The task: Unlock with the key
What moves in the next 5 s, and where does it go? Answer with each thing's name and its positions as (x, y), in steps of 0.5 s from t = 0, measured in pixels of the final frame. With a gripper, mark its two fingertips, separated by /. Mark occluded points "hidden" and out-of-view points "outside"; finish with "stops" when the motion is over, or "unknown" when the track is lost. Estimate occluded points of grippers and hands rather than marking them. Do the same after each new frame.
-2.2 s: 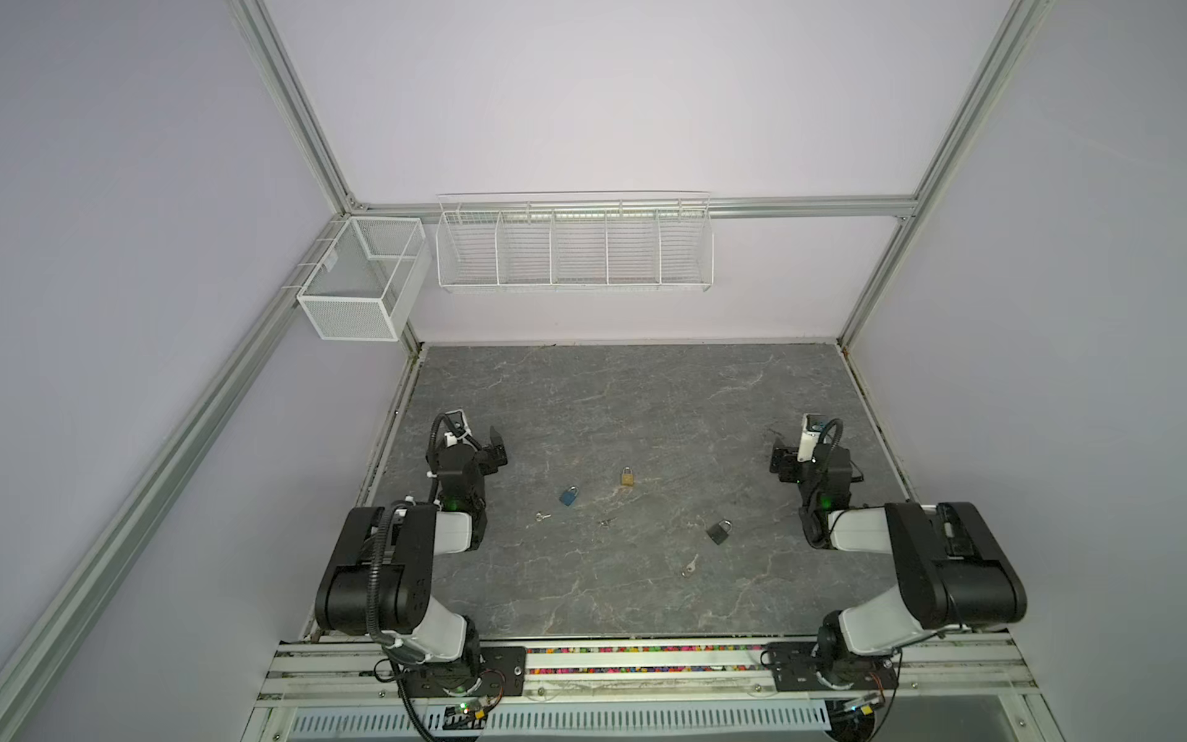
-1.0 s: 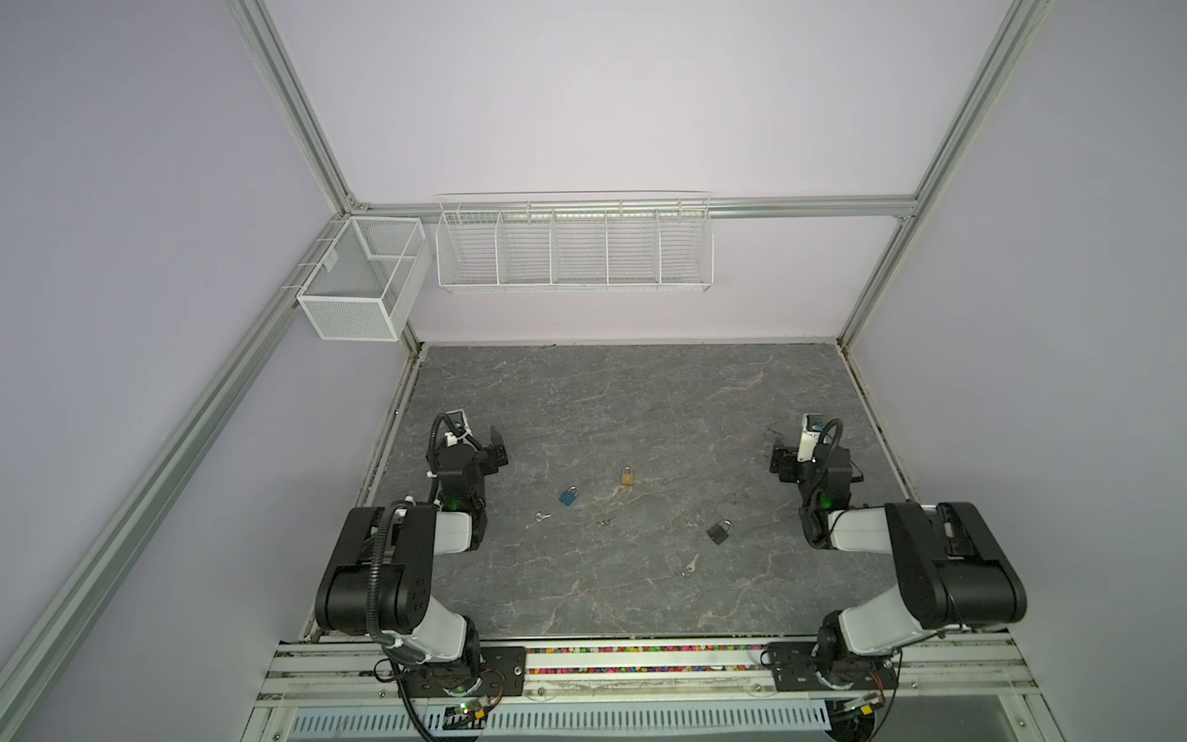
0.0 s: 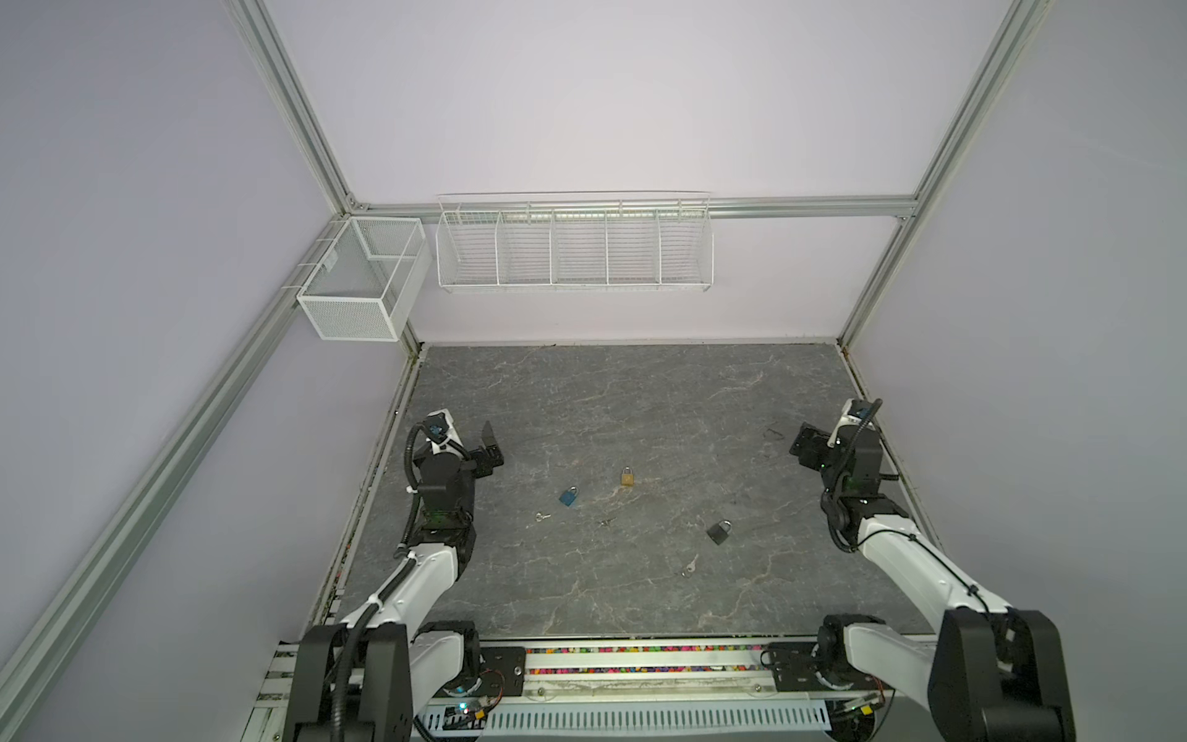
robot's left gripper: (439, 437)/(487, 425) (425, 453)/(467, 425) (486, 486)/(525, 464) (545, 515)/(586, 503) (559, 523)/(600, 510) (556, 523)/(597, 509) (558, 525)/(599, 512) (558, 525)/(600, 511) (559, 524)/(599, 509) (575, 523)/(609, 503) (609, 501)/(637, 488)
robot's right gripper: (804, 425)/(844, 440) (789, 444)/(825, 464) (728, 488)/(766, 497) (686, 551)/(732, 544) (675, 574)/(705, 567) (675, 574)/(694, 571) (680, 572)/(692, 570) (684, 570)/(690, 569) (685, 567)/(686, 566) (685, 554)/(686, 554) (679, 532)/(680, 531)

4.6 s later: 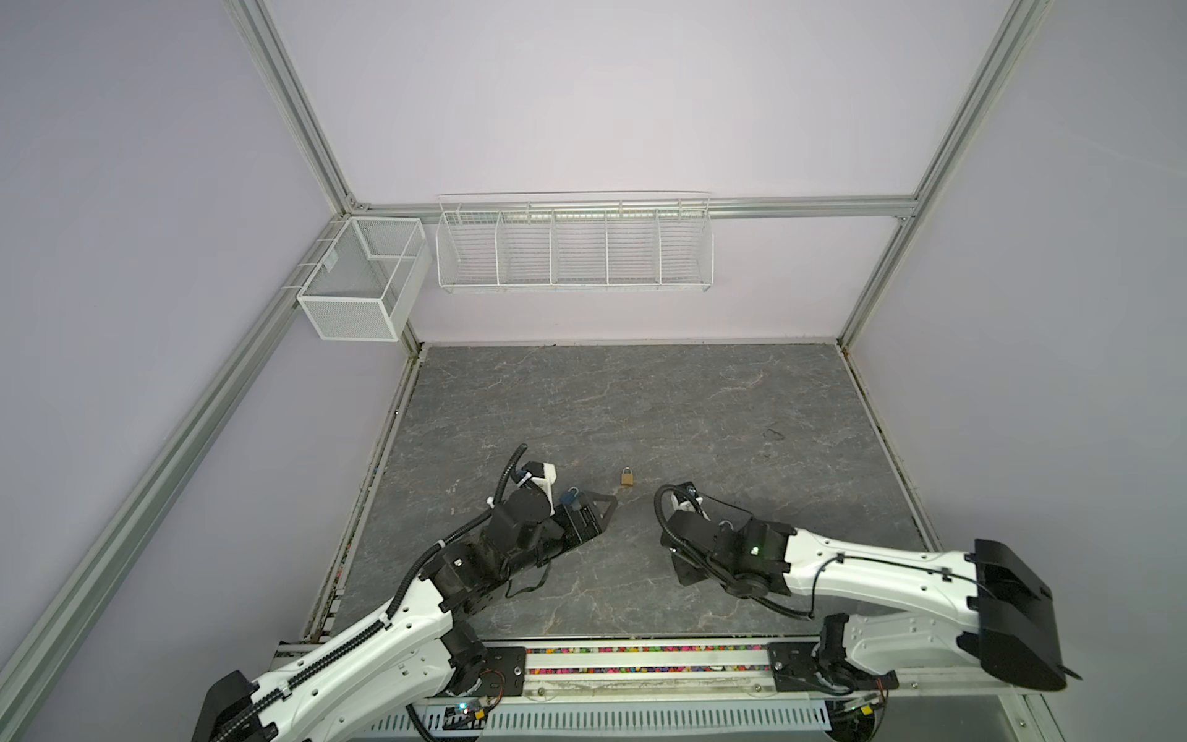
small silver key: hidden hidden (672, 521) (671, 519) (671, 518) (665, 495) (672, 465) (689, 443) (698, 435) stops
robot's left gripper: (581, 521)/(614, 502) (619, 503)/(645, 492) (658, 504)/(677, 499) (677, 505)/(686, 503) (682, 501)/(683, 500) (672, 482)/(673, 482) (673, 431)/(674, 432) (696, 415)/(697, 416) stops
robot's right gripper: (683, 549)/(685, 548) (678, 532)/(679, 531) (677, 536)/(677, 534) (676, 533)/(677, 532) (677, 531)/(678, 530) (675, 534)/(693, 511) (688, 496)/(701, 485) (693, 466)/(697, 460) (692, 447)/(694, 441) stops

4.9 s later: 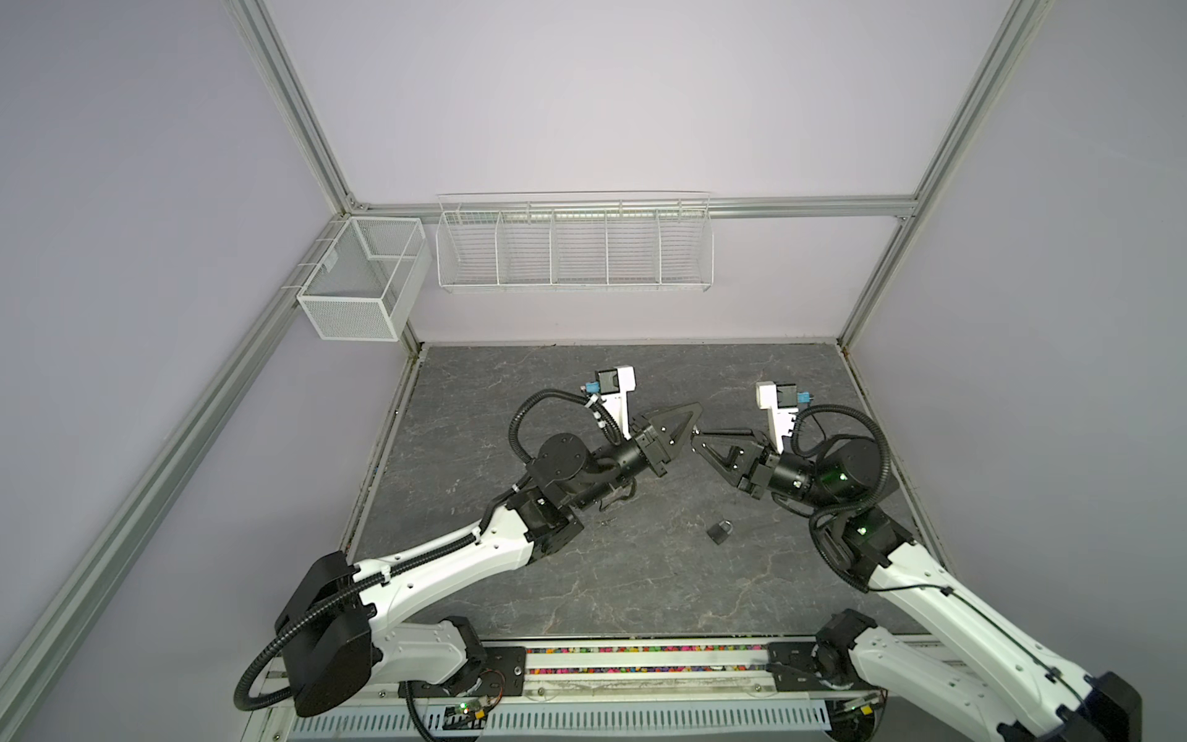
small silver key: (695, 430) (698, 433) (705, 443) (733, 476) (760, 510) (775, 527) (779, 533) (781, 534) (780, 534) (770, 527) (717, 500)
robot's left gripper: (699, 408)/(700, 408) (699, 408)/(700, 408) (689, 407)/(704, 413) (660, 429)/(686, 432) (690, 477)/(720, 485) (711, 505)/(737, 522) (714, 524)/(734, 542) (715, 526)/(732, 542) (715, 527)/(726, 537) (695, 498)/(708, 502) (663, 478)/(675, 473)
robot's right gripper: (691, 439)/(691, 435) (692, 440)/(692, 438) (701, 446)/(701, 445) (728, 486)/(728, 486) (771, 519)/(771, 519) (776, 539)/(777, 539) (784, 544)/(785, 544) (785, 545)/(787, 545) (785, 544)/(787, 545) (776, 532)/(778, 532) (718, 503)/(719, 503)

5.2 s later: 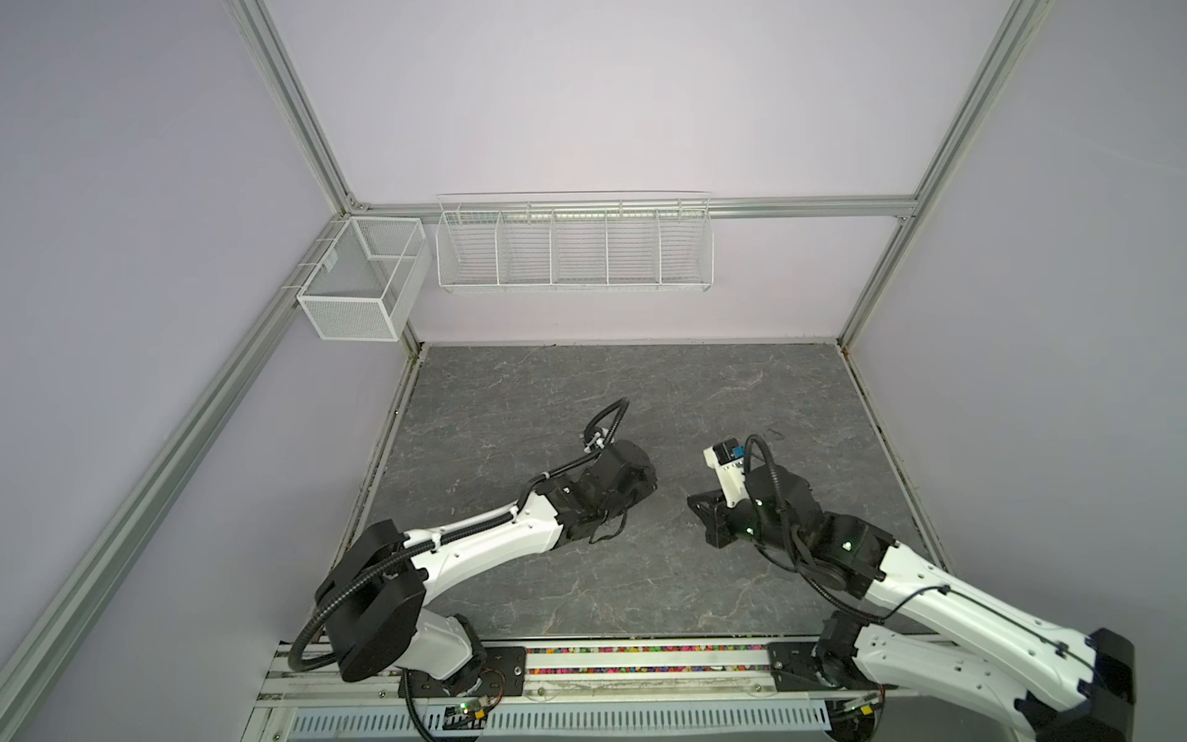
small silver key: (688, 497) (642, 499) (621, 486) (623, 484) (622, 481) (621, 479) (623, 479) (623, 477) (620, 480) hidden hidden
robot's left gripper: (642, 478)/(652, 471) (605, 473)/(613, 462) (601, 471)/(609, 460) (602, 473)/(610, 463) (605, 474)/(613, 464) (607, 473)/(614, 463) (610, 472)/(617, 461) (613, 472)/(620, 461) (615, 472)/(621, 461) (608, 476)/(613, 464) (599, 470)/(605, 458)
robot's right gripper: (689, 501)/(691, 501) (642, 503)/(643, 502) (624, 490)/(625, 490) (627, 490)/(628, 490) (627, 491)/(628, 490) (627, 488)/(628, 487) (628, 486)/(629, 485) (628, 486)/(629, 485) (633, 483)/(634, 482) (625, 488)/(626, 487) (616, 483)/(617, 482)

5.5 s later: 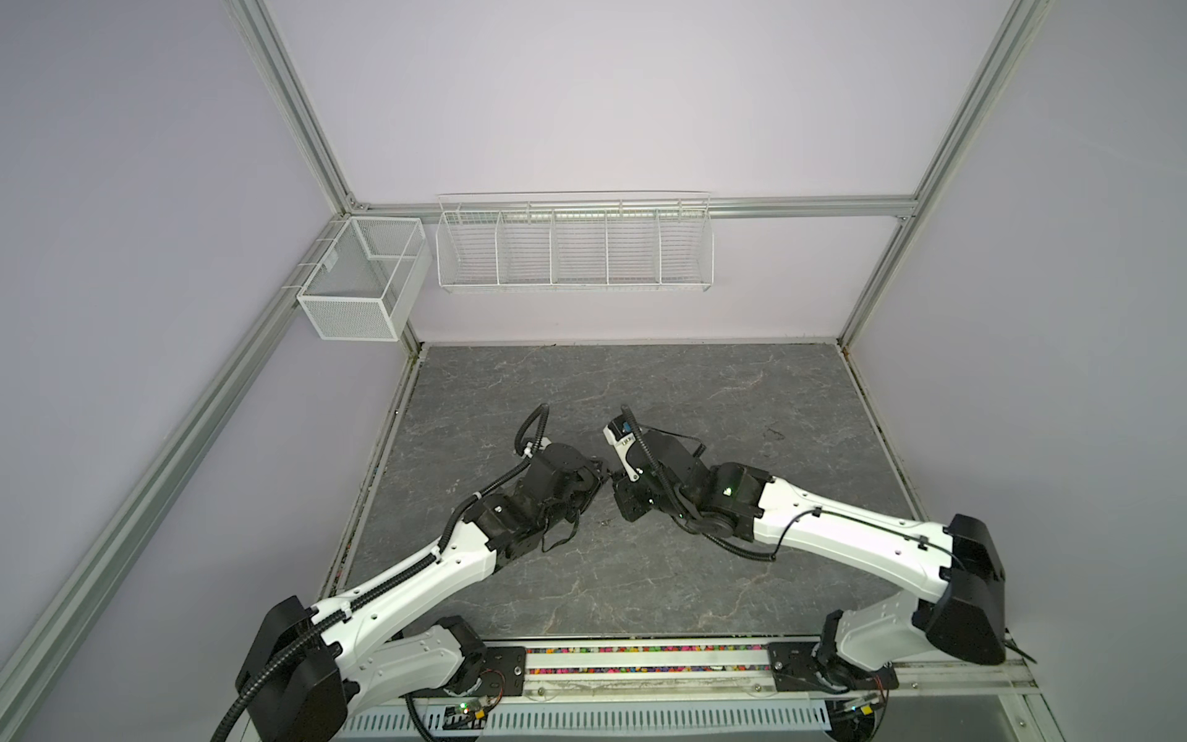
black padlock: (599, 469) (591, 466) (588, 465) (586, 464) (586, 464) (586, 464) (586, 464) (584, 461) stops
robot's left gripper: (597, 475)/(604, 464) (587, 471)/(592, 459) (579, 468)/(583, 456) stops

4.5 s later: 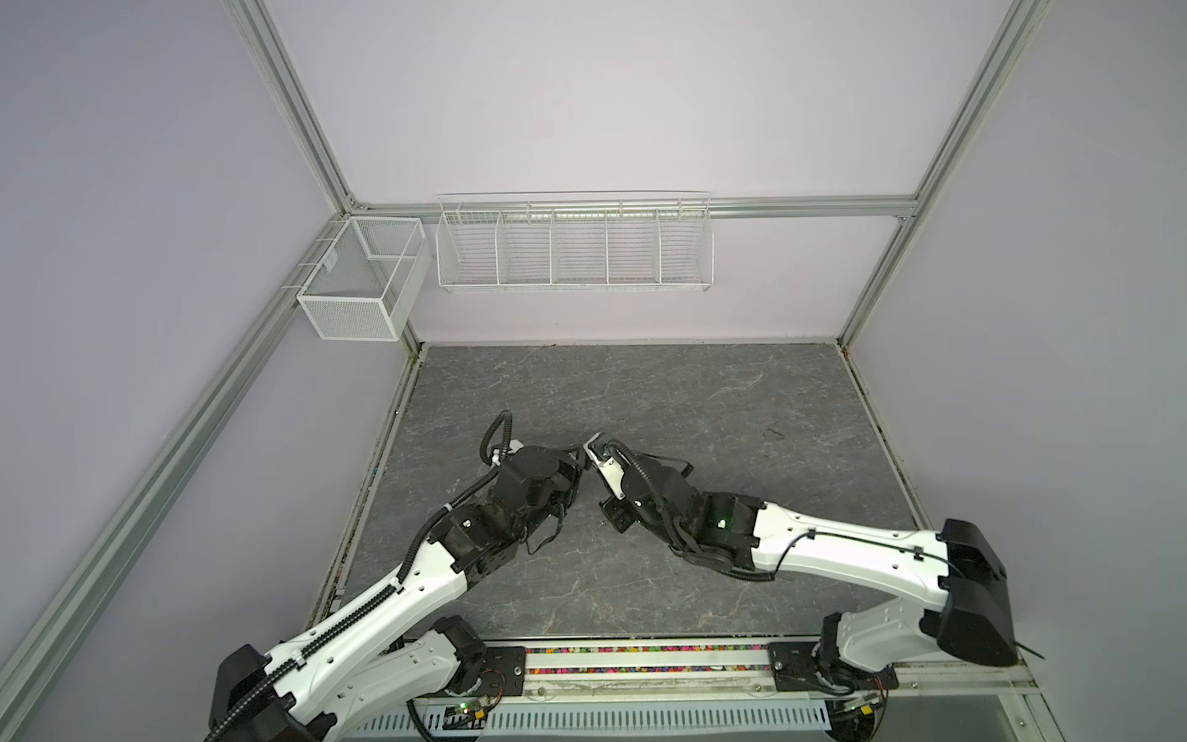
small silver key: hidden hidden hidden hidden (603, 463) (611, 455) (610, 443) (605, 440) (605, 447) (611, 439) (606, 436)
robot's right gripper: (598, 473)/(599, 472) (596, 474)/(597, 473) (598, 473)/(599, 472) (594, 456)/(595, 455) (605, 468)/(606, 467) (618, 452)/(619, 452) (612, 439)/(613, 438) (606, 433)/(607, 432) (607, 446)/(608, 445) (614, 442)/(615, 441) (609, 434)/(610, 433)

